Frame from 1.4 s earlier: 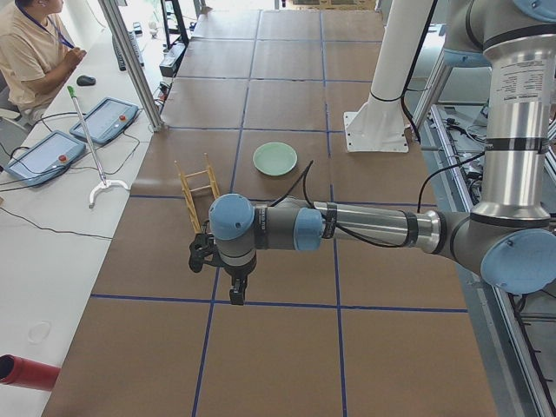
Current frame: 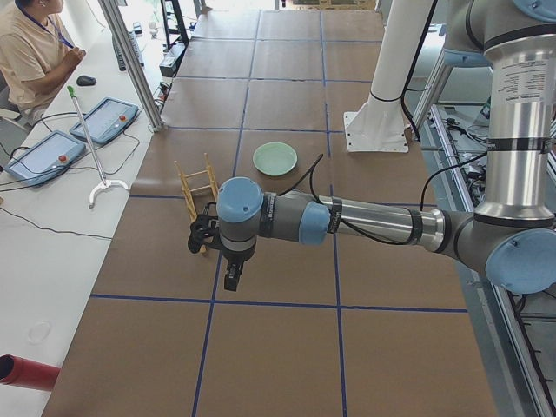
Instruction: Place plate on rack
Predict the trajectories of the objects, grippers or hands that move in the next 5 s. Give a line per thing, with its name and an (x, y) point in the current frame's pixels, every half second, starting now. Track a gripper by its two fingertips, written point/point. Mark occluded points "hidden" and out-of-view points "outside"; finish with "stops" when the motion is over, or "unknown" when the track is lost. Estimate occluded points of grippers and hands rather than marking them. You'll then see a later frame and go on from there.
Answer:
pale green plate: (275, 159) (275, 159) (275, 159) (275, 159) (274, 160) (273, 161) (272, 161) (261, 144) (247, 128) (208, 112) (193, 124)
black robot gripper: (230, 290)/(232, 284) (241, 246)/(242, 241) (252, 202)/(253, 197) (262, 158)/(263, 154) (263, 156)/(264, 152) (264, 153)/(265, 150) (265, 151)/(266, 147) (255, 129)/(257, 126) (243, 108)/(246, 105) (211, 91)/(207, 87) (194, 103)/(193, 100)

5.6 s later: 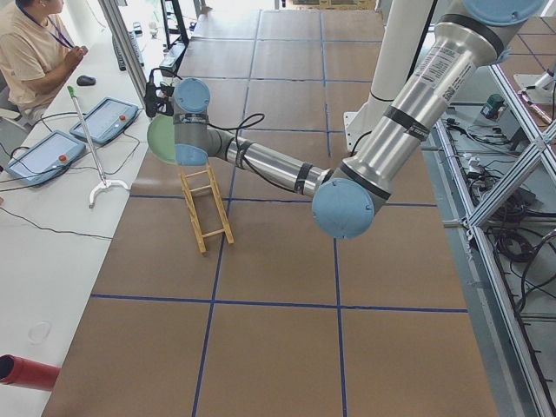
pale green plate: (175, 138) (178, 141) (181, 145) (183, 150) (184, 155) (186, 160) (189, 161) (190, 162) stops
black robot gripper: (175, 118)/(176, 115) (179, 124)/(180, 120) (183, 129)/(183, 126) (185, 136)/(185, 132) (187, 143)/(187, 139) (189, 149)/(189, 145) (191, 149)/(191, 145) (191, 150)/(191, 145) (192, 150)/(192, 146) (191, 160)/(191, 154) (188, 188)/(189, 182)

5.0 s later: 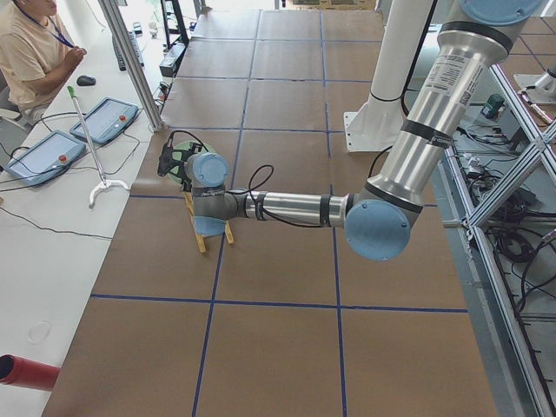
black robot gripper: (188, 190)/(189, 183) (192, 248)/(193, 242) (201, 291)/(203, 285) (220, 309)/(221, 303) (236, 322)/(237, 316) (239, 316)/(241, 309) (242, 309)/(244, 303) stops

